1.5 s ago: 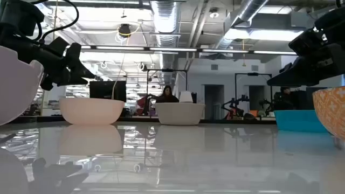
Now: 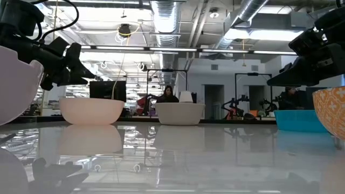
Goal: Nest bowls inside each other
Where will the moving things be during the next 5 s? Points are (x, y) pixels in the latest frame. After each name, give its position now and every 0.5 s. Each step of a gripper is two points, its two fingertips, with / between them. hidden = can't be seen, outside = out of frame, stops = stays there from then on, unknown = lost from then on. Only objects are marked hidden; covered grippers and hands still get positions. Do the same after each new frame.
pale pink bowl: (91, 111) (91, 111) (91, 111) (91, 111) (91, 111) (91, 111) (91, 111) (91, 111) (91, 111) (63, 78) (35, 45)
robot's left gripper: (89, 80)/(94, 76) (89, 80)/(94, 76) (89, 80)/(94, 76) (89, 80)/(94, 76) (88, 83)/(94, 74) (85, 61)/(91, 53) (71, 82)/(79, 81) (75, 95)/(82, 95) (72, 108)/(78, 108) (80, 90)/(80, 90) (38, 18)/(38, 18)
robot's right gripper: (268, 85)/(266, 86) (268, 85)/(266, 86) (268, 86)/(266, 86) (268, 86)/(266, 86) (257, 57)/(257, 60) (255, 42)/(255, 46) (248, 51)/(248, 54) (247, 54)/(247, 58) (246, 55)/(246, 59) (245, 57)/(245, 61) (243, 59)/(243, 62)

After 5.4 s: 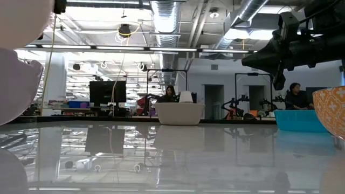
pale pink bowl: (12, 19) (9, 47) (6, 69) stops
light grey bowl: (180, 114) (180, 114) (180, 114) (180, 114) (180, 114) (182, 114) (183, 114) (183, 114) (179, 114) (170, 113) (119, 79)
robot's left gripper: outside outside outside (25, 48)/(16, 38) (140, 75)/(145, 72) (157, 103)/(161, 100) (156, 100)/(160, 98) (158, 99)/(165, 96) (154, 118)/(163, 115) (152, 119)/(154, 118) (157, 58)/(157, 58)
robot's right gripper: (243, 59)/(243, 62) (243, 59)/(243, 62) (243, 60)/(243, 63) (243, 60)/(243, 63) (243, 59)/(243, 63) (243, 59)/(243, 63) (243, 60)/(243, 63) (243, 61)/(243, 65) (245, 58)/(245, 62) (249, 56)/(249, 60) (250, 62)/(250, 66)

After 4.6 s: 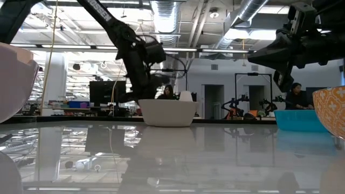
light grey bowl: (168, 113) (107, 71) (46, 28) (12, 23) (8, 27) (8, 35) (7, 47) (5, 56) (5, 55) (5, 60) (4, 64)
robot's left gripper: (154, 114)/(154, 114) (143, 43)/(143, 43) (38, 3)/(38, 3) outside outside outside outside outside outside outside outside
robot's right gripper: (249, 56)/(249, 60) (250, 62)/(250, 66) (254, 40)/(253, 45) (246, 2)/(245, 7) (244, 15)/(242, 20) (253, 21)/(251, 27) (277, 5)/(273, 12) (283, 1)/(278, 9) (277, 4)/(273, 12) (262, 14)/(259, 21) (263, 14)/(260, 20)

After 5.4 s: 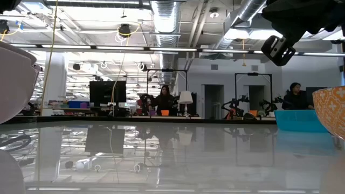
orange patterned bowl: (340, 112) (340, 112) (340, 112) (340, 112) (340, 112) (337, 113) (296, 77) (254, 41) (203, 13) (113, 17) (22, 21)
robot's left gripper: outside (19, 27)/(19, 18) (185, 32)/(189, 19) (279, 70)/(290, 59) (323, 95)/(336, 87) (315, 107)/(329, 102) (301, 130)/(314, 127) (297, 118)/(297, 118) (182, 12)/(182, 12) outside outside
robot's right gripper: (265, 12)/(262, 19) (265, 12)/(262, 18) outside/(302, 8) outside outside outside outside outside (327, 59)/(324, 65) (273, 48)/(273, 53) (269, 57)/(268, 62)

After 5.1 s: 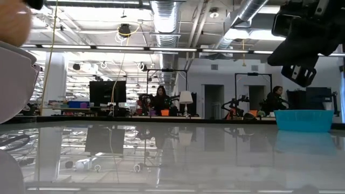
blue plastic bowl: (304, 121) (304, 121) (304, 121) (304, 121) (304, 121) (304, 121) (304, 121) (305, 121) (309, 121) (312, 121) (313, 121)
robot's left gripper: outside outside outside outside outside outside (196, 53)/(201, 45) (276, 71)/(281, 67) (287, 94)/(288, 96) (282, 112)/(282, 116) (264, 108)/(265, 111)
robot's right gripper: (270, 58)/(269, 63) (275, 71)/(274, 76) (272, 63)/(271, 68) (273, 62)/(272, 67) (273, 62)/(272, 67) (272, 58)/(271, 64) (310, 47)/(307, 54) outside outside outside outside

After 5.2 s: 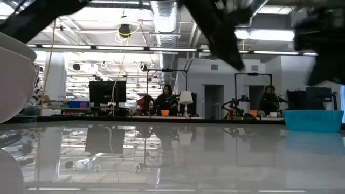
blue plastic bowl: (313, 121) (313, 121) (306, 120) (263, 119) (211, 119) (203, 119) (203, 119) (203, 119) (200, 119) (160, 89) (119, 53)
robot's left gripper: (243, 73)/(244, 73) (203, 37)/(203, 37) (176, 49)/(176, 49) (154, 46)/(154, 46) (157, 45)/(157, 45) (207, 54)/(208, 50) (197, 81)/(196, 78) (187, 99)/(182, 105) (186, 117)/(178, 125) (171, 103)/(171, 103) (52, 28)/(52, 28)
robot's right gripper: (307, 81)/(308, 84) (295, 93)/(297, 94) (297, 112)/(298, 112) (249, 112)/(250, 112) (228, 69)/(228, 70) (282, 48)/(282, 50) (344, 64)/(343, 66) (340, 63)/(340, 65) (337, 60)/(337, 62) (325, 62)/(325, 64) (292, 54)/(293, 56)

